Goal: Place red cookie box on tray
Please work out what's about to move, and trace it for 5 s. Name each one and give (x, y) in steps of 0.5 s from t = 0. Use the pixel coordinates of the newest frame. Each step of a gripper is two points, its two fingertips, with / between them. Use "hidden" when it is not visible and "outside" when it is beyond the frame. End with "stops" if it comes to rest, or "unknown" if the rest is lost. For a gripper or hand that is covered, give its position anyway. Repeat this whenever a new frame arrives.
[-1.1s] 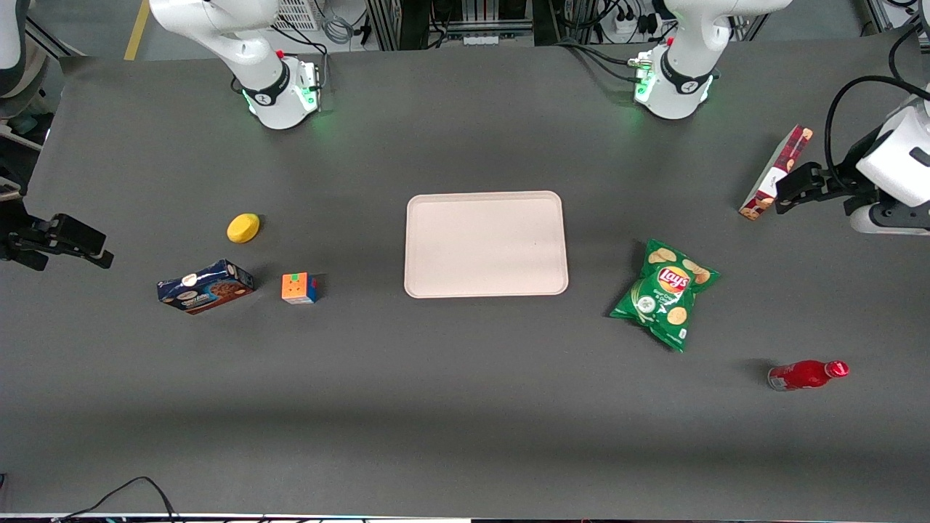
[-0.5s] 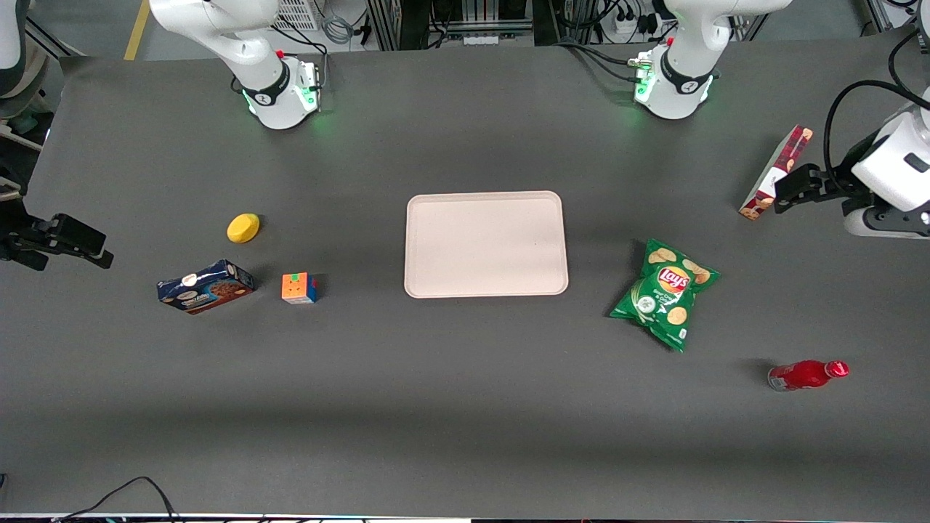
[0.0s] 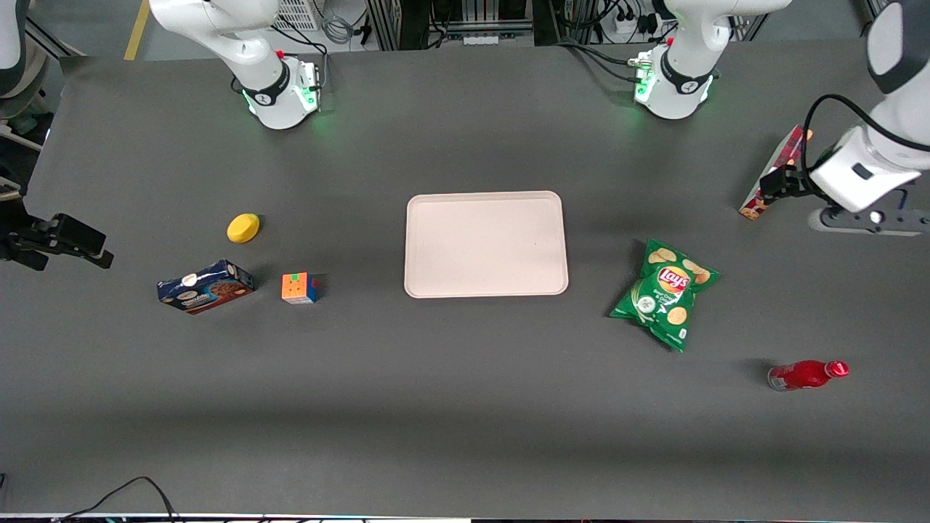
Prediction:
red cookie box: (776, 171) (776, 171) (776, 171) (776, 171) (776, 171) (776, 171) (775, 180) (773, 190) (765, 200) (679, 206) (595, 214)
gripper: (767, 198)/(826, 201) (784, 179)/(833, 189) (764, 169)/(804, 184) (775, 163)/(812, 181) (766, 162)/(800, 180) (762, 162)/(793, 178) (770, 171)/(779, 175) (775, 176)/(783, 180) (765, 194)/(774, 199) (691, 201)/(702, 203) (587, 216)/(597, 216)

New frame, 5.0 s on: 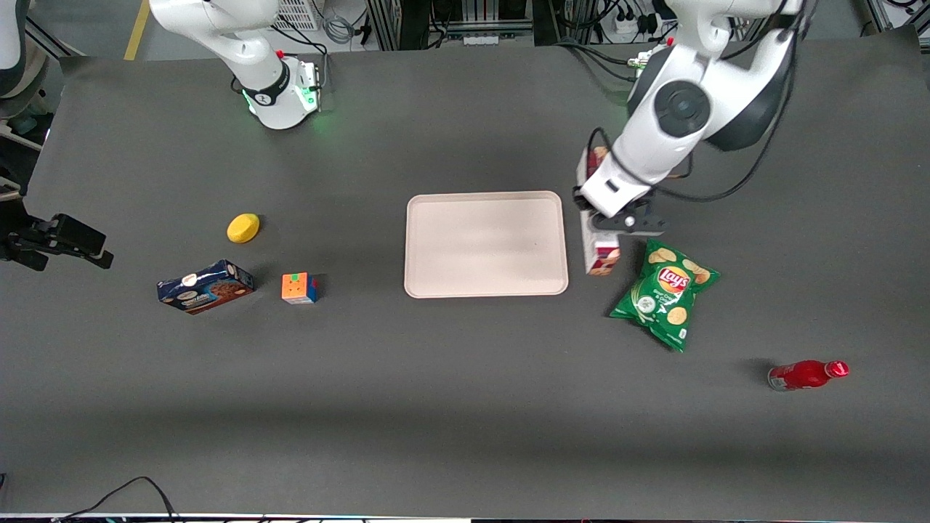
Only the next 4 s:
red cookie box: (599, 212) (559, 230) (543, 230) (542, 233) stops
gripper: (591, 213)/(601, 214) (546, 233)/(555, 233) (539, 231)/(548, 231) (537, 234)/(546, 234) (534, 235)/(551, 235) (527, 238)/(565, 237) (571, 241)/(616, 241) (705, 245)/(758, 243) (782, 188)/(845, 187)

